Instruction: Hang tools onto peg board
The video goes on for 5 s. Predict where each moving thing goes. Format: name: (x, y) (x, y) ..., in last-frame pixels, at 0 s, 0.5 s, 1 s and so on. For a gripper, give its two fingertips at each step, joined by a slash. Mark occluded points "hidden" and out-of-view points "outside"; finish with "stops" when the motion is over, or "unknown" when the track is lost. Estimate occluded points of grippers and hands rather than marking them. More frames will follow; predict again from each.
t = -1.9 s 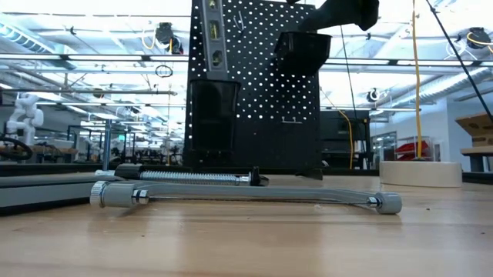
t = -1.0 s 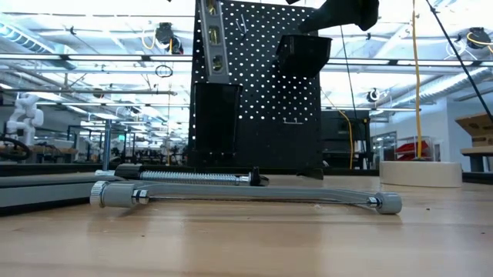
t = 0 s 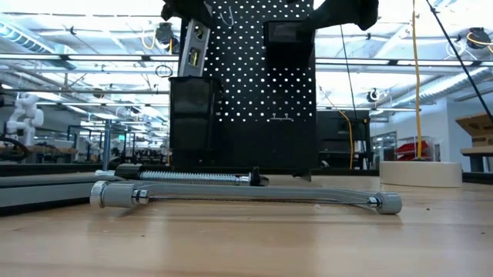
gray spirit level: (193, 59) (193, 74) (190, 82) (187, 87) stops
robot's left gripper: (210, 29)/(212, 27) (214, 41)/(216, 39) (205, 47)/(212, 42) (197, 26)/(203, 20) outside (159, 34)/(162, 27) (148, 25)/(150, 15) (146, 32)/(150, 25) (146, 33)/(149, 26) (148, 30)/(150, 21) (148, 30)/(146, 18)
robot's right gripper: (287, 1)/(299, 29) (288, 1)/(300, 29) (289, 2)/(301, 30) (290, 4)/(301, 31) (308, 33)/(319, 52) (336, 69)/(350, 75) (340, 96)/(351, 95) (330, 117)/(331, 117) (323, 121)/(323, 121) (325, 131)/(325, 131) (340, 133)/(340, 133)

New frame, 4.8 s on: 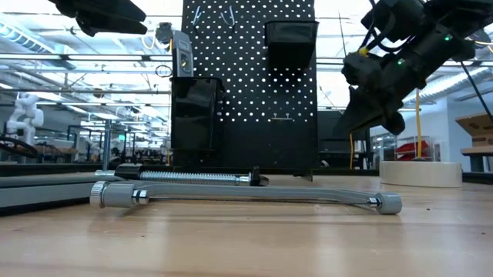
black C-clamp: (189, 175) (189, 175) (189, 175) (189, 175) (189, 175) (189, 175) (189, 175) (180, 173) (174, 175) (190, 142) (199, 99)
robot's left gripper: (148, 30)/(147, 19) (148, 28)/(144, 14) (150, 29)/(145, 14) (148, 35)/(140, 20) (148, 35)/(138, 20) (148, 35)/(138, 19) (148, 35)/(138, 19) (147, 36)/(137, 20) (147, 36)/(137, 20) (150, 30)/(141, 13) (151, 28)/(142, 10)
robot's right gripper: (333, 135)/(333, 135) (352, 108)/(352, 108) (385, 49)/(385, 49) (387, 74)/(385, 82) (333, 115)/(321, 136) (263, 122)/(271, 133) (231, 147)/(247, 155) (214, 186)/(230, 183) (221, 202)/(229, 201) (231, 165)/(238, 160) (241, 89)/(247, 83)

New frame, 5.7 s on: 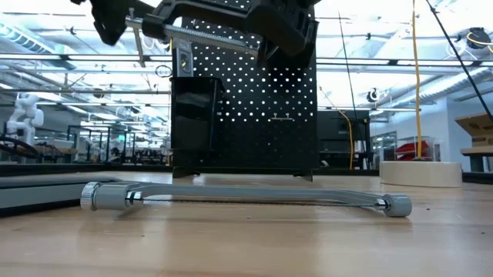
black C-clamp: (206, 29) (206, 27) (206, 26) (207, 25) (207, 21) (208, 21) (208, 21) (209, 21) (212, 22) (213, 22) (207, 7)
robot's left gripper: (166, 17)/outside (178, 27)/outside (174, 14)/(172, 9) (175, 17)/(173, 12) (193, 30)/(189, 5) (187, 25)/outside (188, 25)/outside (188, 28)/(182, 1) (186, 23)/(184, 12) (188, 24)/(186, 19) (187, 23)/(186, 18)
robot's right gripper: (247, 24)/(252, 13) (245, 20)/(250, 9) (247, 20)/(251, 8) (248, 18)/(252, 7) (247, 16)/(252, 5) (248, 16)/(253, 5) (248, 16)/(253, 6) (248, 16)/(253, 6) (251, 16)/(256, 5) (251, 16)/(257, 4) outside

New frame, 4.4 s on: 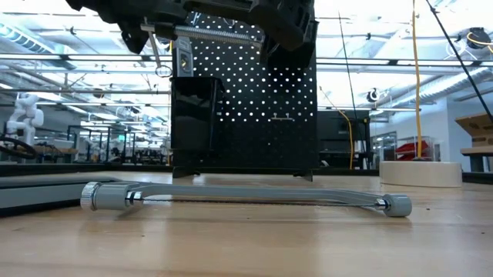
black C-clamp: (214, 25) (208, 10) hidden hidden hidden (194, 4) (201, 12) (208, 16) (206, 15) (206, 25) (210, 27)
robot's left gripper: (187, 24)/(186, 18) (187, 26)/(186, 21) outside outside outside outside (181, 12)/(181, 8) (195, 21)/(195, 17) (191, 16)/(190, 12) (189, 27)/(189, 23) (193, 32)/(193, 28)
robot's right gripper: (252, 16)/(257, 5) outside outside outside outside outside outside outside outside stops

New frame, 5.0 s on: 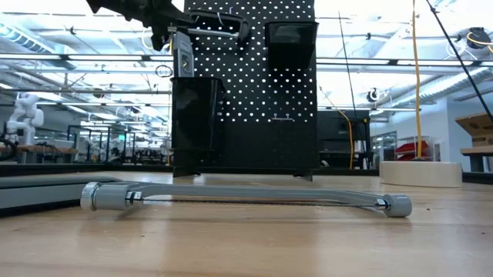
robot's left gripper: (193, 32)/(193, 28) (192, 38)/(192, 29) (192, 38)/(193, 29) (192, 37)/(193, 27) (187, 39)/(187, 30) (183, 47)/(185, 33) (180, 36)/(182, 23) (174, 26)/(176, 12) (167, 31)/(168, 29) (173, 29)/(173, 29) (182, 34)/(182, 34)

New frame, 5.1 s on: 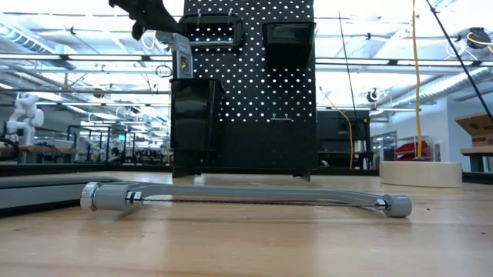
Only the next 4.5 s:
gray hand saw: (204, 196) (204, 196) (204, 196) (204, 196) (204, 196) (204, 196) (204, 195) (197, 193) (183, 189) (177, 188)
robot's left gripper: (182, 33)/(182, 33) (169, 23)/(169, 23) outside outside outside outside outside outside outside (169, 133)/(176, 126)
robot's right gripper: outside outside outside outside (303, 97)/(295, 102) (321, 169)/(321, 171) (328, 213)/(328, 208) (308, 168)/(308, 168) (285, 97)/(285, 97) (273, 127)/(277, 126)

